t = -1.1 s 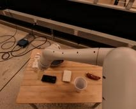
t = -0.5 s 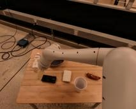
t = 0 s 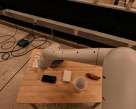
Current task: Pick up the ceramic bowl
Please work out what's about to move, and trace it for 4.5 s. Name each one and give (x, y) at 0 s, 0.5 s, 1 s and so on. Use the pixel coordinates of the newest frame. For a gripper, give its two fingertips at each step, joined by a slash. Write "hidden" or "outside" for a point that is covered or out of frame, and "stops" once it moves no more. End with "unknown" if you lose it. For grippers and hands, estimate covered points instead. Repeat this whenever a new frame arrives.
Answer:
robot's right gripper: (37, 80)/(38, 66) (37, 80)/(38, 66) (37, 80)/(38, 66) (42, 79)/(42, 65) (49, 76)/(48, 63) (54, 73)/(52, 62) (56, 72)/(53, 61) (57, 70)/(54, 61) (56, 67)/(55, 65) (56, 65)/(56, 64)

